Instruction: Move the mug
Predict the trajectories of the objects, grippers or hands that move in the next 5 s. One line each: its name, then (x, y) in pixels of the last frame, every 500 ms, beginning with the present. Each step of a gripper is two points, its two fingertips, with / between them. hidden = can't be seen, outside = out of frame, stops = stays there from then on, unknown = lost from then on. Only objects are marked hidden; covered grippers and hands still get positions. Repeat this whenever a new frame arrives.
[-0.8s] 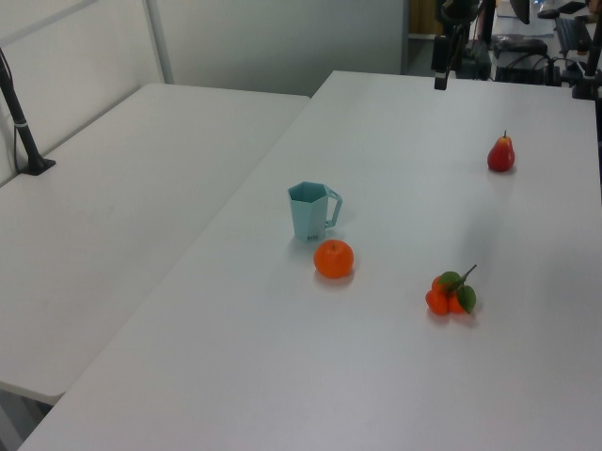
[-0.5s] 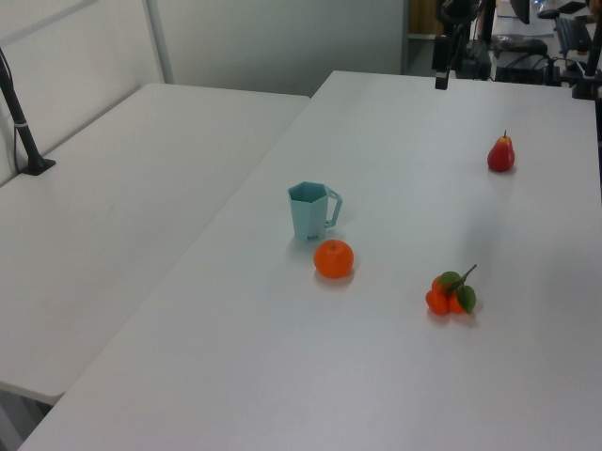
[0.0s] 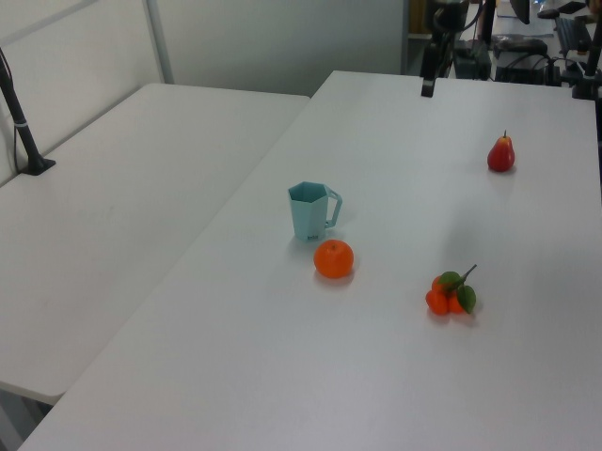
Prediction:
light blue hexagonal mug: (311, 210) (311, 210) (311, 210) (311, 210) (307, 209) (311, 188) (354, 176) (403, 177) (414, 189) stops
gripper: (436, 79)/(425, 98) (385, 133)/(381, 154) (350, 174)/(346, 198) (339, 198)/(336, 220) (330, 212)/(329, 218) (327, 195)/(325, 201) (389, 166)/(386, 171) (434, 181)/(429, 186) (442, 188)/(435, 196) (446, 164)/(429, 185) (435, 92)/(419, 112)

